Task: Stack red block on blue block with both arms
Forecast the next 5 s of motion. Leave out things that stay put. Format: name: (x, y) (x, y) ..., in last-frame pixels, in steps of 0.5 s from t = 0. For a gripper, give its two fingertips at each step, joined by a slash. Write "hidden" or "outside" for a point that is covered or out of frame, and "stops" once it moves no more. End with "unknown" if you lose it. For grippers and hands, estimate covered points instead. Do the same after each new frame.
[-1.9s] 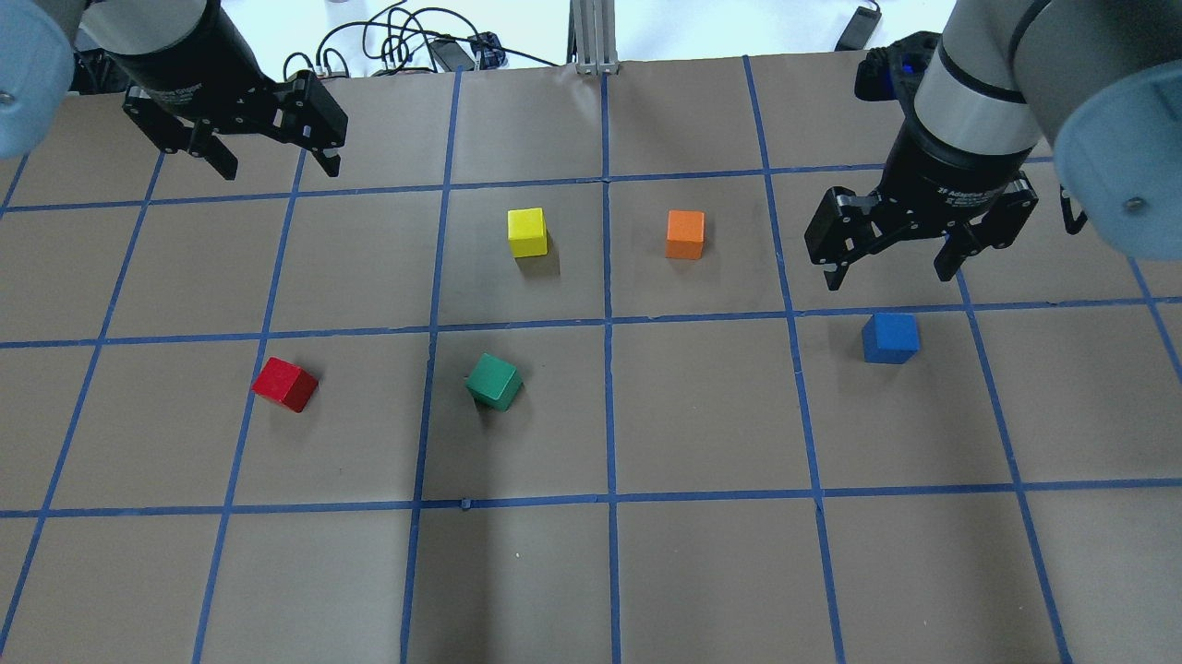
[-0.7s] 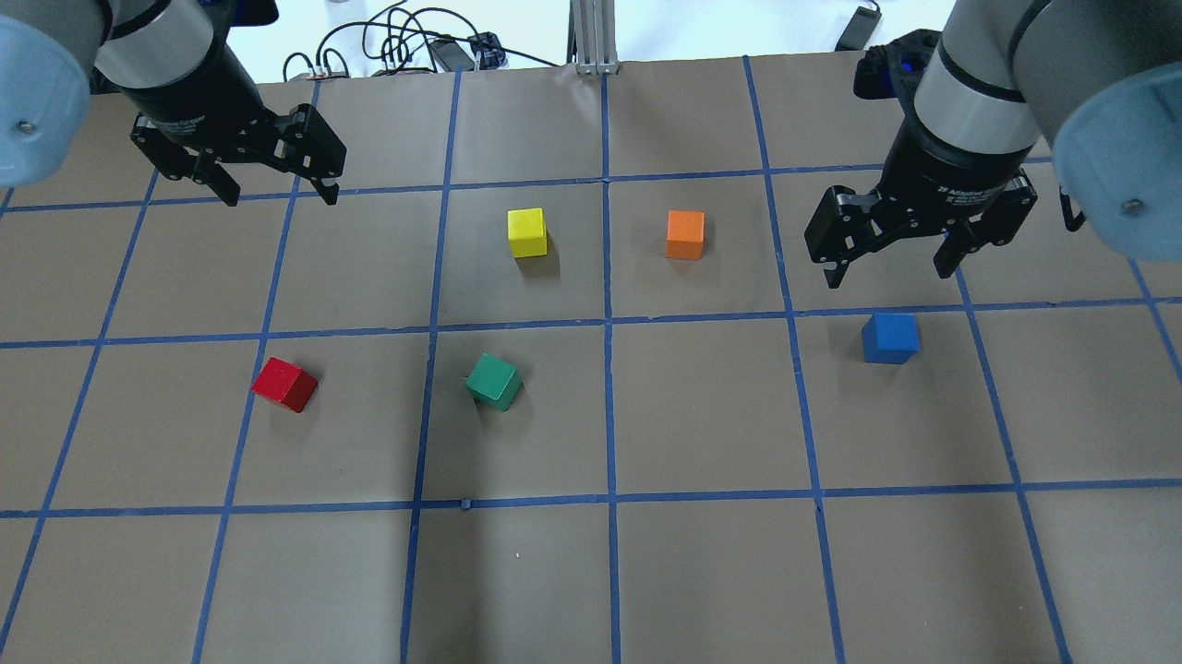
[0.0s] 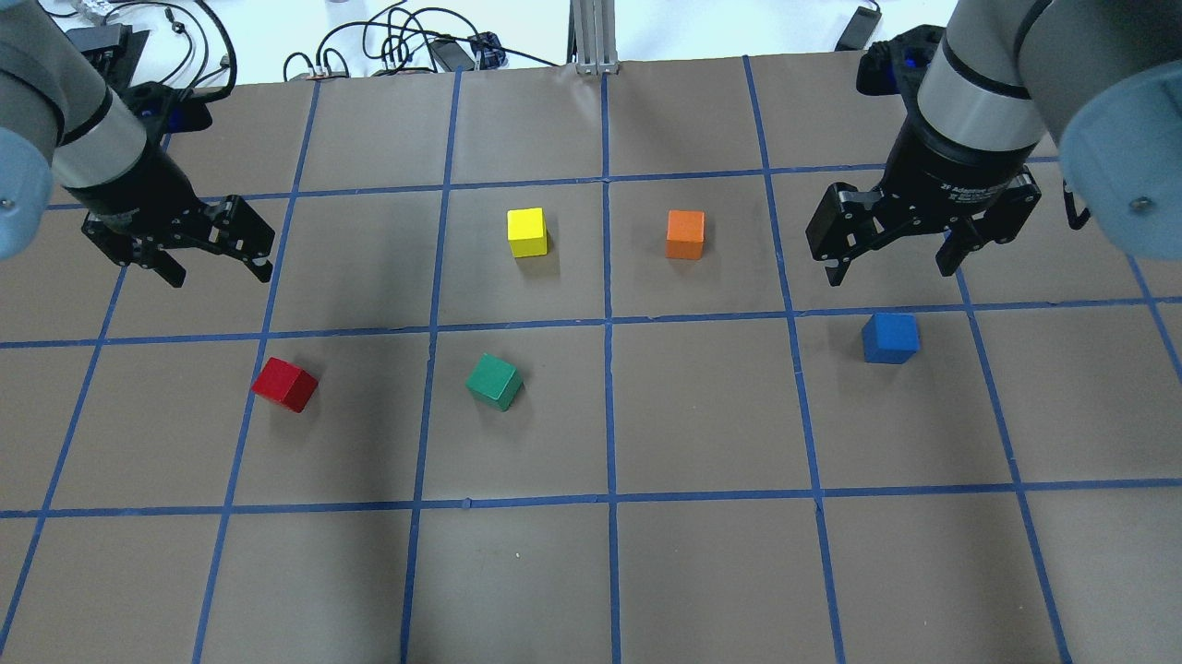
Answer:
red block: (284, 384) (284, 384) (284, 384) (284, 384) (284, 384) (282, 377) (283, 329) (403, 266) (527, 281) (595, 290) (607, 300)
robot's left gripper: (186, 279)/(266, 274) (205, 346)/(273, 347) (239, 385)/(300, 392) (250, 389)/(306, 400) (263, 387)/(303, 396) (261, 371)/(295, 379) (277, 320)/(314, 326) (380, 269)/(420, 271) (514, 286)/(553, 285) (574, 295)/(612, 293) (588, 305)/(625, 303)

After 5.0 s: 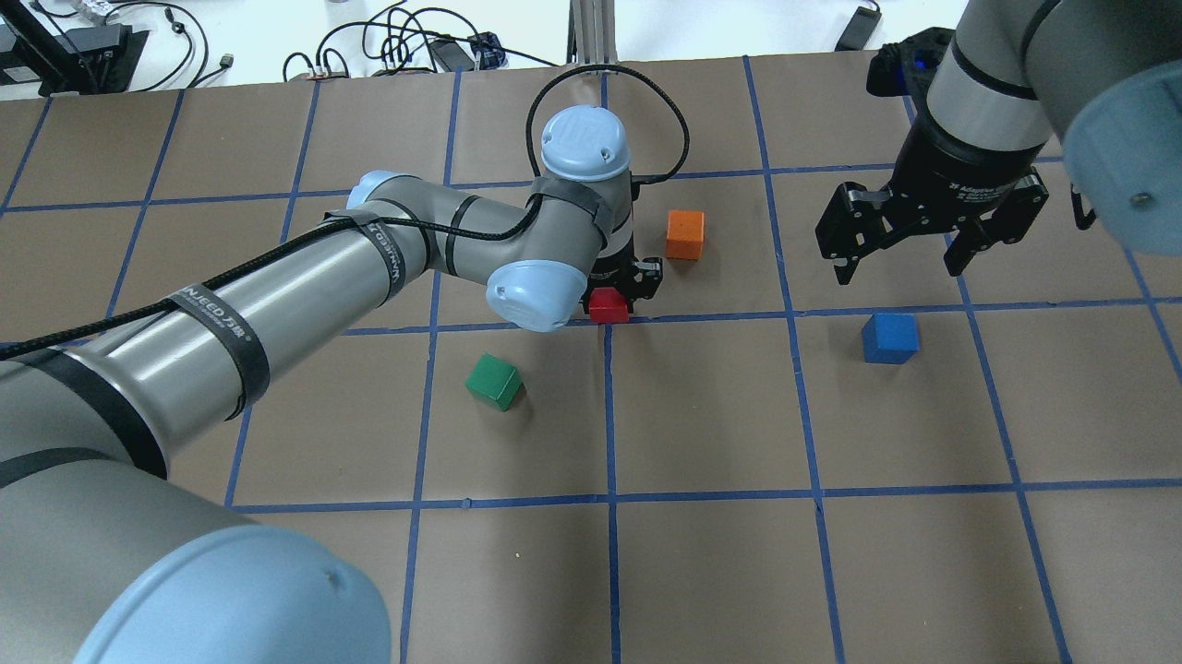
red block: (608, 301) (611, 307) (611, 308) (611, 308) (611, 308) (611, 308) (611, 308) (611, 308) (611, 308) (610, 307) (650, 258)
robot's left gripper: (588, 305)/(625, 304) (560, 297)/(626, 294) (424, 222)/(500, 216) (268, 198)/(360, 194) (242, 196)/(339, 192) (232, 205)/(329, 201) (216, 198)/(315, 196) (215, 193)/(314, 190) (219, 178)/(318, 174) stops
robot's right gripper: (845, 275)/(946, 267) (847, 275)/(948, 267) (841, 288)/(941, 281) (771, 250)/(858, 240) (660, 244)/(736, 237) (601, 261)/(670, 254) (587, 289)/(653, 282) (586, 303)/(650, 296) (583, 307)/(645, 301) (592, 305)/(629, 301) (618, 255)/(658, 252)

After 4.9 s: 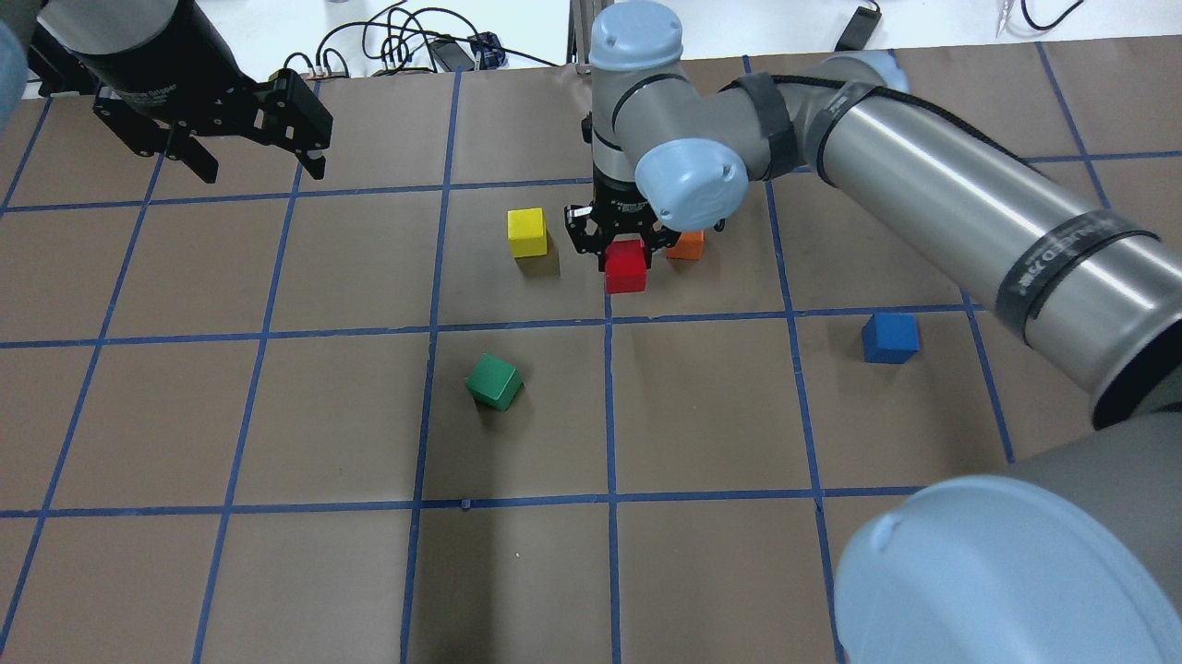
red block: (624, 267) (746, 220) (856, 237) (906, 263) (913, 301) (908, 311) (906, 317) stops
robot's left gripper: (218, 175)/(317, 171) (223, 180)/(321, 175) (227, 185)/(325, 180) (233, 186)/(331, 180) (235, 188)/(331, 182) stops
robot's right gripper: (605, 269)/(644, 266) (713, 214)/(758, 214) (839, 233)/(886, 231) (901, 271)/(946, 268) (892, 297)/(935, 294) (888, 305)/(931, 301) (889, 309)/(931, 305) (882, 317)/(937, 313) (886, 297)/(963, 290) (917, 252)/(1006, 246) (882, 240)/(982, 232)

